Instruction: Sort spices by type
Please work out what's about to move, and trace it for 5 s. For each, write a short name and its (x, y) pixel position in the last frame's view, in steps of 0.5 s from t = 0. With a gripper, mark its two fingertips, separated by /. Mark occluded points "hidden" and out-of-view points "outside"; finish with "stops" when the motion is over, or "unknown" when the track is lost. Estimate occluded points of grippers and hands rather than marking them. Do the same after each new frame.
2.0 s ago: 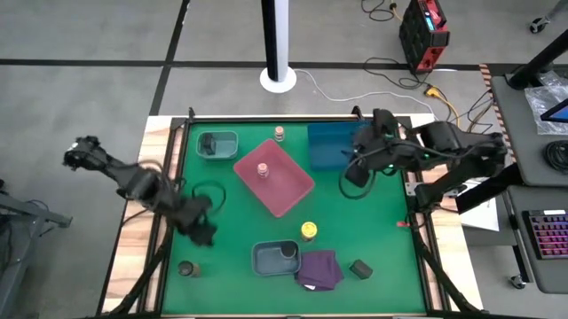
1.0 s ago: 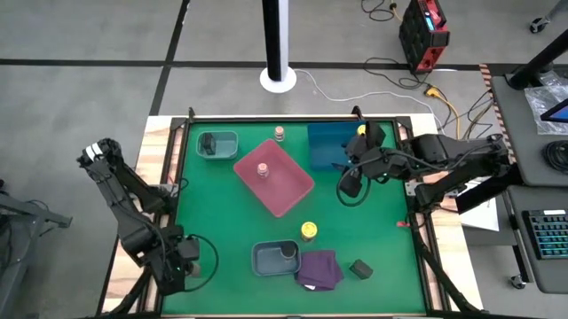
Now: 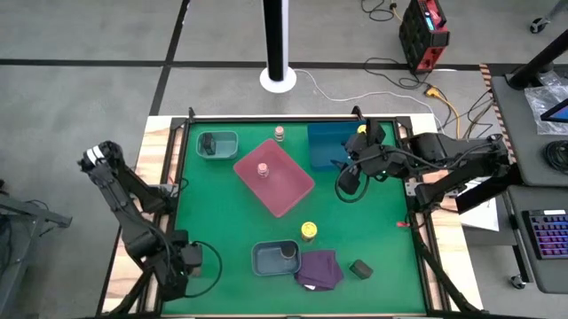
black-lidded spice jar: (189, 269) (189, 269) (189, 270) (196, 268) (226, 258) (258, 249) hidden hidden hidden hidden hidden
robot's left gripper: (185, 259)/(183, 286) (188, 254)/(186, 280) (188, 264)/(187, 278) (188, 266)/(186, 279) (221, 245)/(221, 258) (247, 235)/(246, 249) (256, 236)/(256, 249) (266, 243)/(267, 256) (266, 248)/(266, 260) stops
robot's right gripper: (332, 159)/(340, 144) (331, 159)/(341, 143) (331, 159)/(341, 143) (332, 159)/(340, 144) (337, 163)/(345, 149) (356, 165)/(363, 153) stops

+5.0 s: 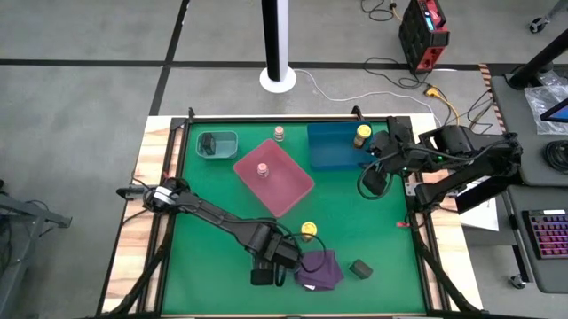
robot's left gripper: (266, 248)/(265, 260) (268, 244)/(267, 261) (267, 242)/(265, 260) (264, 219)/(263, 238) (234, 179)/(240, 197) (213, 167)/(222, 183) (205, 150)/(214, 165) (206, 145)/(216, 161) (209, 147)/(218, 164) (213, 166)/(217, 184) (212, 168)/(212, 184)
robot's right gripper: (359, 163)/(366, 151) (358, 163)/(365, 151) (358, 163)/(365, 151) (357, 164)/(365, 153) (341, 175)/(351, 163) (349, 233)/(357, 218) (372, 268)/(379, 248) (366, 284)/(374, 265) (352, 278)/(362, 263) (354, 273)/(358, 268) (344, 234)/(348, 229)

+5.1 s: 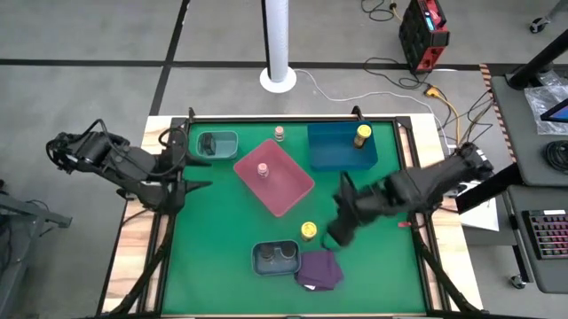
dark rectangular spice tin: hidden (288, 171) (282, 154) (281, 153) (280, 153) (280, 153) (281, 150) (289, 137) (265, 114) stops
robot's left gripper: (212, 166)/(212, 182) (219, 157)/(222, 171) (249, 147)/(254, 160) (271, 145)/(274, 162) (275, 147)/(278, 162) (276, 151)/(278, 158) (278, 149)/(280, 156) (284, 140)/(285, 148) (270, 119)/(271, 127) (269, 121)/(270, 129) (273, 123)/(274, 132)
robot's right gripper: (336, 224)/(340, 219) (290, 173)/(292, 167) (284, 156)/(284, 149) (284, 155)/(283, 148) (283, 153)/(283, 146) (283, 153)/(282, 146) (281, 157)/(282, 141) (297, 136)/(301, 114) (300, 127)/(302, 101) (272, 133)/(274, 109) (268, 128)/(269, 112)

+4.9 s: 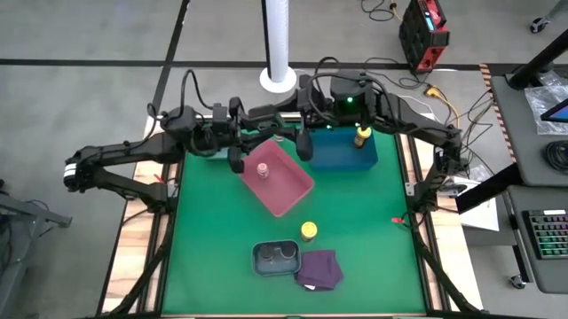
dark rectangular spice tin: (263, 117) (273, 118) (288, 137) (287, 138) (286, 138) (283, 134) hidden (223, 130) (223, 136) (223, 141) (223, 143)
robot's left gripper: (272, 123)/(273, 132) (266, 123)/(267, 138) (267, 123)/(270, 141) (289, 125)/(290, 144) (292, 131)/(292, 145) (289, 133)/(289, 141) (257, 119)/(260, 124) (219, 122)/(225, 124) (215, 129)/(221, 130) (217, 136)/(223, 136) (219, 138)/(225, 139)
robot's right gripper: (269, 129)/(270, 111) (277, 128)/(277, 121) (297, 146)/(297, 139) (297, 146)/(297, 140) (297, 146)/(297, 140) (294, 150)/(296, 132) (298, 138)/(303, 120) (298, 133)/(304, 116) (301, 126)/(306, 109) (304, 119)/(309, 102) (305, 117)/(310, 100)

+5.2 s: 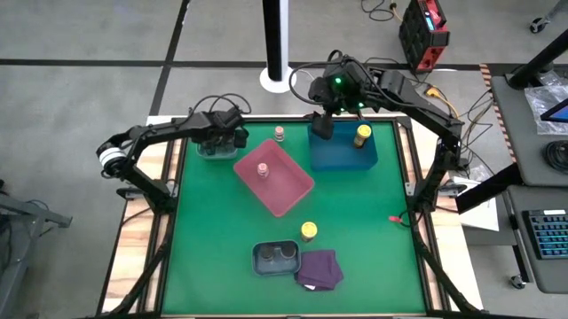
robot's left gripper: (220, 138)/(225, 138) (220, 139)/(225, 140) (220, 140)/(225, 140) (217, 139)/(228, 141) (214, 136)/(226, 139) (223, 120)/(234, 128) (247, 147)/(250, 158) (220, 124)/(228, 135) (221, 125)/(229, 136) (225, 127)/(233, 138) (225, 127)/(233, 138)
robot's right gripper: (305, 116)/(310, 100) (305, 116)/(310, 100) (305, 117)/(310, 99) (305, 116)/(310, 100) (305, 116)/(310, 99) (305, 117)/(313, 102) (307, 119)/(316, 109) (275, 112)/(285, 107) (272, 127)/(285, 122) (273, 133)/(285, 127) (273, 135)/(285, 130)

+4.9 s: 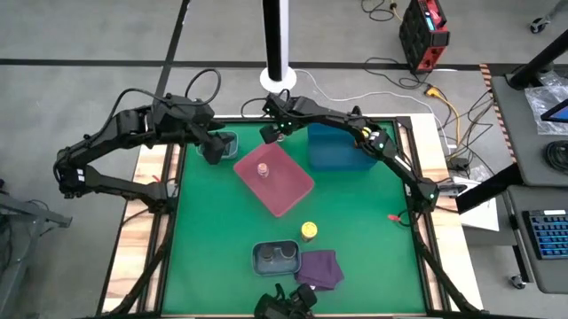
robot's right gripper: (273, 135)/(285, 129) (274, 134)/(282, 130) (277, 132)/(280, 131) (277, 120)/(277, 120) (268, 114)/(275, 111) (268, 120)/(279, 116) (267, 127)/(277, 123) (268, 128)/(277, 125) (270, 128)/(276, 126) (269, 127)/(275, 124) (270, 124)/(276, 121)

